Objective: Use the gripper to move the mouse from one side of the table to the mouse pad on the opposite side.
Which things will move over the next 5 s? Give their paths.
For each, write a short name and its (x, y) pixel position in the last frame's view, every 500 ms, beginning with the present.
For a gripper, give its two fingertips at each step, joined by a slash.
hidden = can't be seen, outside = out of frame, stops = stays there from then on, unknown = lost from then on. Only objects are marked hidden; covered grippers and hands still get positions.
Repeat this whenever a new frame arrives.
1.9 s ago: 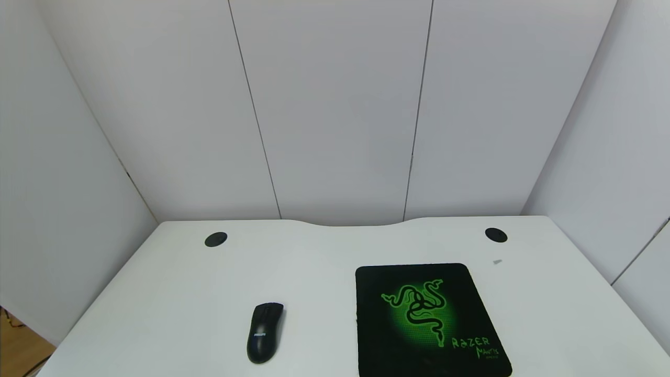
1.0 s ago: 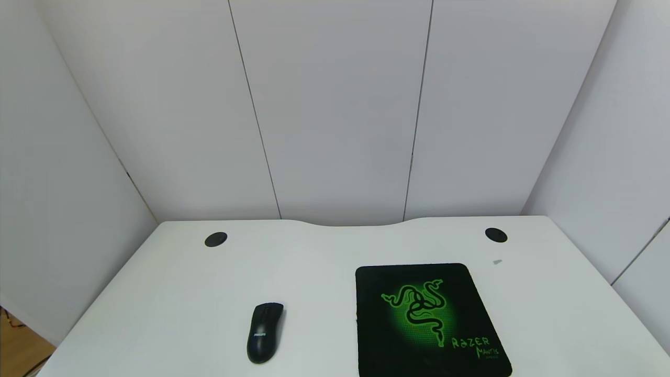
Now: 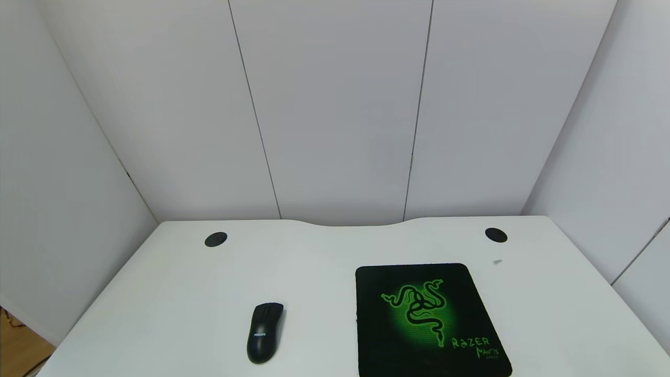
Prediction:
robot's left gripper: outside outside outside/(2, 325) outside/(66, 270) (81, 269)/(156, 261) (174, 283)/(239, 275) (205, 300)/(264, 296) (221, 317)/(275, 314) (232, 329)/(284, 325) (234, 330)/(285, 325) (244, 330)/(280, 326)

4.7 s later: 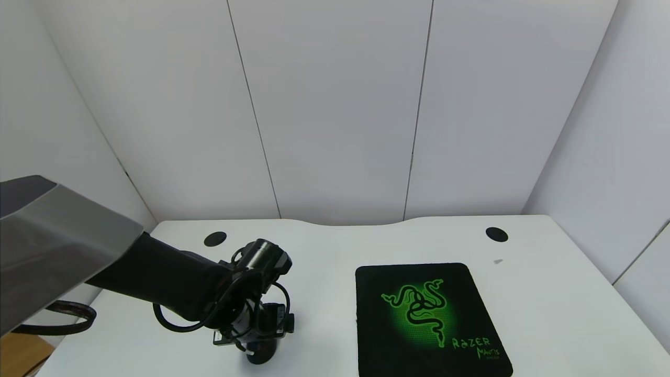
black computer mouse: (265, 332) (266, 332) (267, 332) (267, 332) (265, 327) (276, 309) (310, 300) (344, 299) (376, 307) (391, 317) (397, 326)
robot's left gripper: (237, 328)/(287, 322) (248, 330)/(276, 326) (249, 329)/(275, 326) (248, 329)/(273, 326) (243, 328)/(269, 325) (257, 308)/(283, 303) (292, 299)/(319, 294) (327, 295)/(353, 289) (363, 305)/(388, 300) (383, 316)/(408, 311) (388, 323)/(412, 318)

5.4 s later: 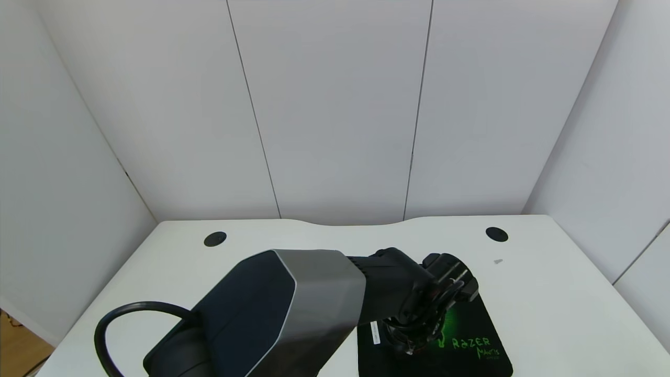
robot's left gripper: (384, 326)/(413, 321) (378, 327)/(418, 320) (374, 325)/(419, 317) (366, 304)/(414, 294) (322, 278)/(370, 265) (265, 259)/(315, 244) (204, 249)/(259, 235) (141, 233)/(203, 220) (96, 237)/(164, 224) (49, 253)/(125, 242) outside/(71, 272)

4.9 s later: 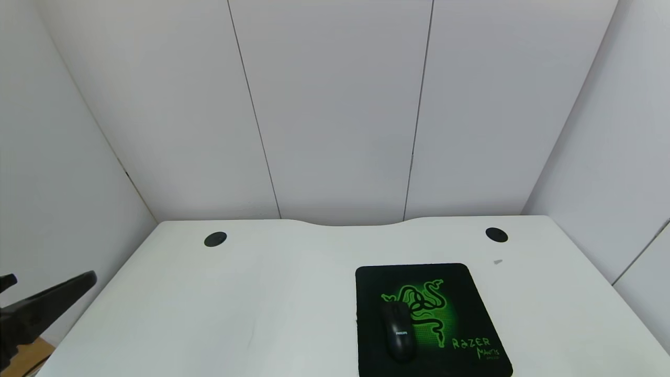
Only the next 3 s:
robot's left gripper: outside/(80, 268) outside/(8, 304) outside outside outside outside outside

